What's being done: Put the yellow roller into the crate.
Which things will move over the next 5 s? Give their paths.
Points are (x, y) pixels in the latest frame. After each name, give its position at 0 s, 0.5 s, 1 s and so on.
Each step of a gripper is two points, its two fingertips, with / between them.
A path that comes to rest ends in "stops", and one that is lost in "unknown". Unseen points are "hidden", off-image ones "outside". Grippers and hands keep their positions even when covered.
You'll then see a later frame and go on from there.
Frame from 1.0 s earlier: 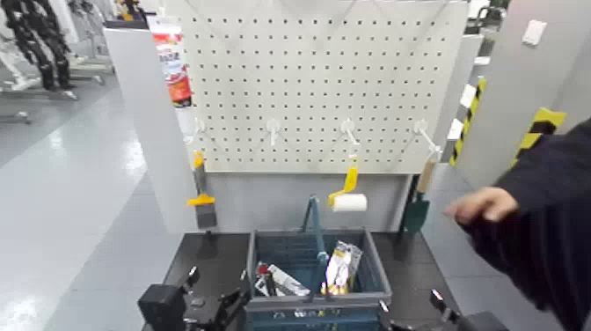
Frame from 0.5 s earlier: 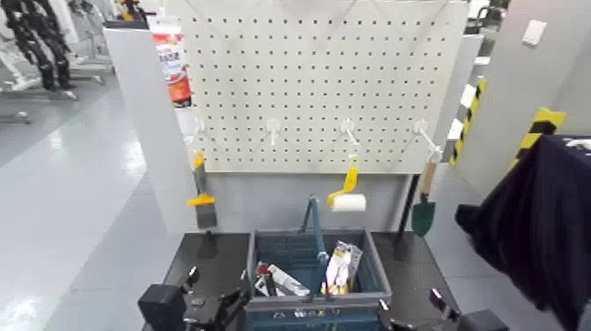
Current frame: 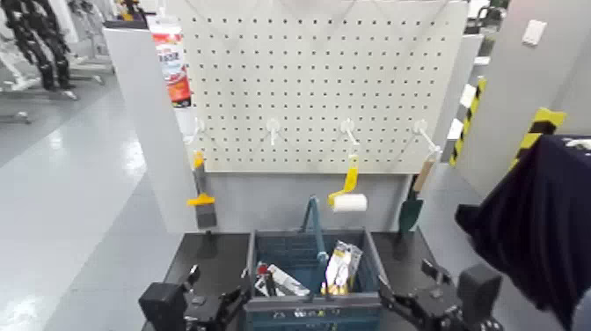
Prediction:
robot's right gripper: (380, 286)/(424, 267) (377, 255)/(418, 234) (373, 229)/(410, 206) (363, 213)/(397, 190) (352, 201)/(383, 178) (344, 194)/(373, 172) (339, 184)/(356, 172) (344, 175)/(345, 174) (344, 172)/(345, 172) stops

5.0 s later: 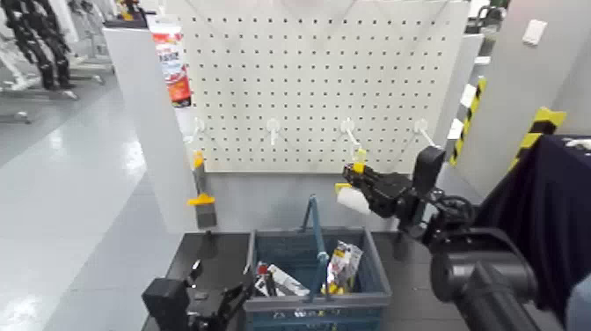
yellow paint roller: (354, 189) (356, 184) (360, 185) (361, 199) (352, 226) (338, 254) (321, 276) (310, 285) stops
robot's right gripper: (347, 171)/(348, 170) (349, 165)/(350, 164) (355, 162)/(356, 161) (357, 178)/(358, 178) (347, 206)/(348, 205) (331, 230)/(332, 230) (319, 238)/(325, 235) (322, 242)/(346, 229) (335, 240)/(370, 220) (358, 240)/(401, 225) (370, 257)/(419, 248)

